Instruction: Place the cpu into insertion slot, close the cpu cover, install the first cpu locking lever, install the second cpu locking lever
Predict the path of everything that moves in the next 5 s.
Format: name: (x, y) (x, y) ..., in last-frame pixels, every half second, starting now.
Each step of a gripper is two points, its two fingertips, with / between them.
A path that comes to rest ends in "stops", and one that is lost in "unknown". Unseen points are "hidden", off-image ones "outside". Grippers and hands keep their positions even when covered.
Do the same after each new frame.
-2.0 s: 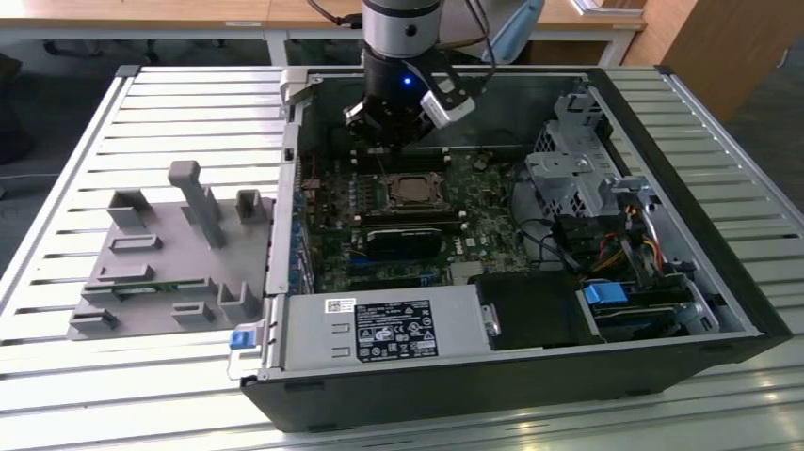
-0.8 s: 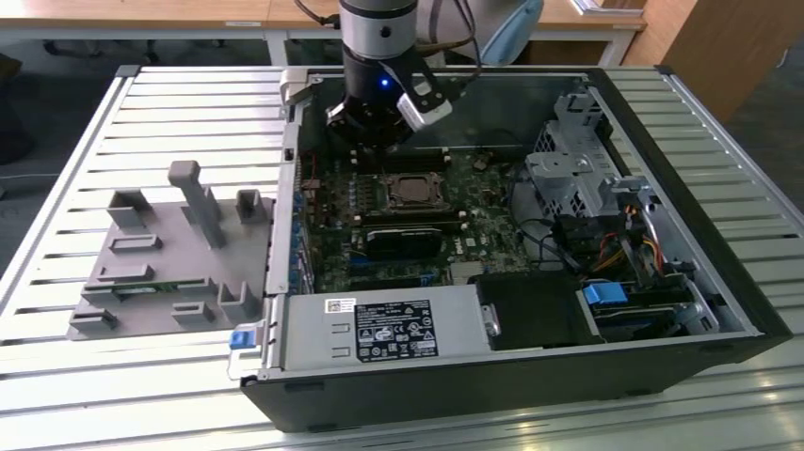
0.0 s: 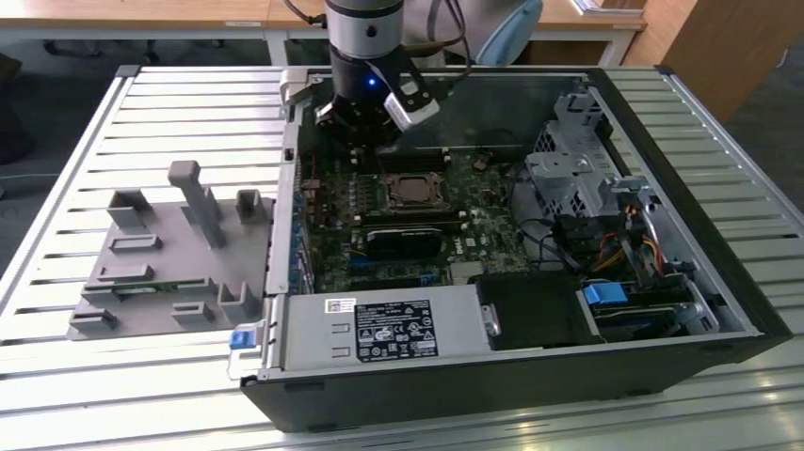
metal CPU locking lever: (381, 162) (381, 162) (381, 162) (381, 162) (381, 161) (382, 160) (389, 159) (400, 161) (405, 163) stops
gripper: (369, 172)/(369, 172) (366, 170)/(366, 170) (365, 167)/(365, 167) (365, 162)/(364, 163) (366, 161)/(365, 161) (372, 160)/(372, 160) (382, 159)/(381, 159) (391, 158)/(390, 158) stops

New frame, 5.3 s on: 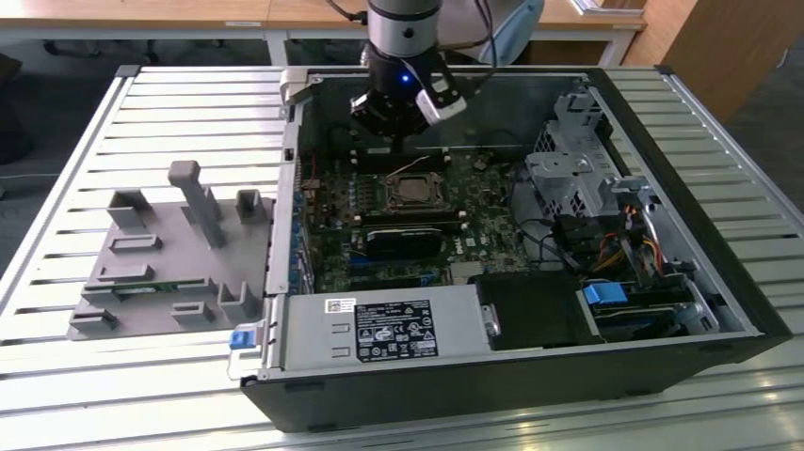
gripper: (395, 159)/(395, 159) (400, 160)/(399, 160) (402, 162)/(402, 162) (404, 164)/(404, 164) (407, 163)/(407, 163) (410, 164)/(410, 164) (412, 165)/(411, 165) (413, 166)/(413, 166) (416, 167)/(416, 167) stops

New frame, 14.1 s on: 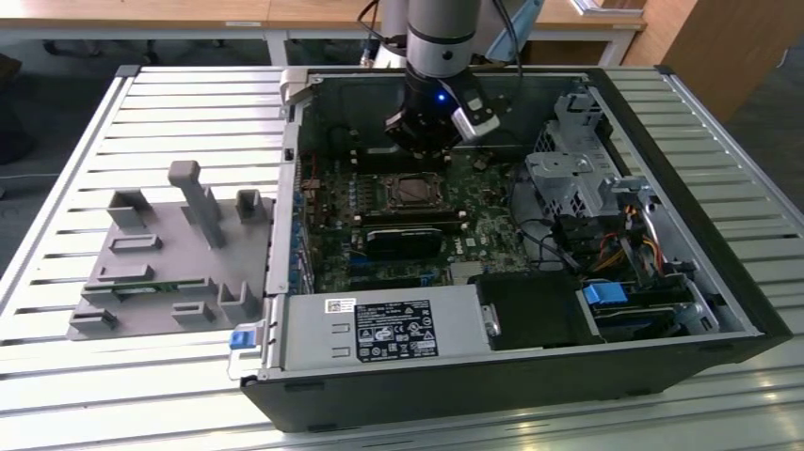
gripper: (424, 174)/(423, 174) (424, 174)/(424, 174) (424, 175)/(424, 175) (424, 176)/(424, 176) (425, 177)/(425, 177) (425, 174)/(425, 174) (426, 167)/(426, 167) (428, 173)/(427, 173) (426, 179)/(426, 179) (427, 186)/(426, 186) (428, 193)/(428, 193)

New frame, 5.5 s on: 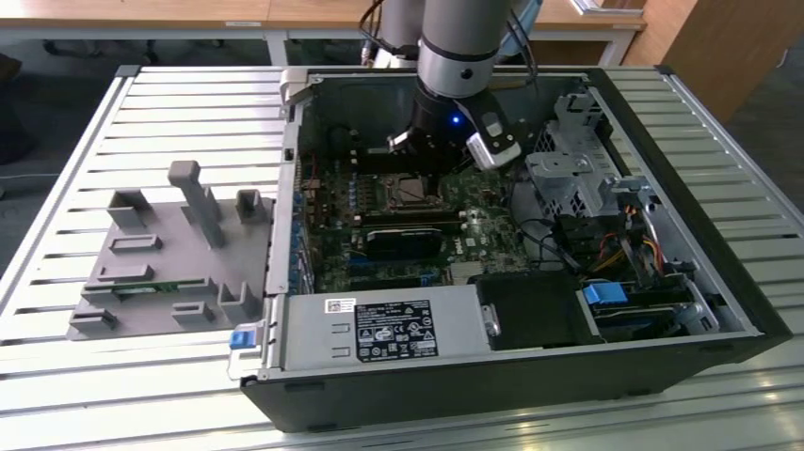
gripper: (429, 199)/(428, 199) (425, 203)/(425, 203) (412, 206)/(412, 206) (407, 208)/(407, 208) (407, 207)/(406, 207) (406, 211)/(405, 211) (403, 213)/(402, 213) (396, 214)/(395, 214) stops

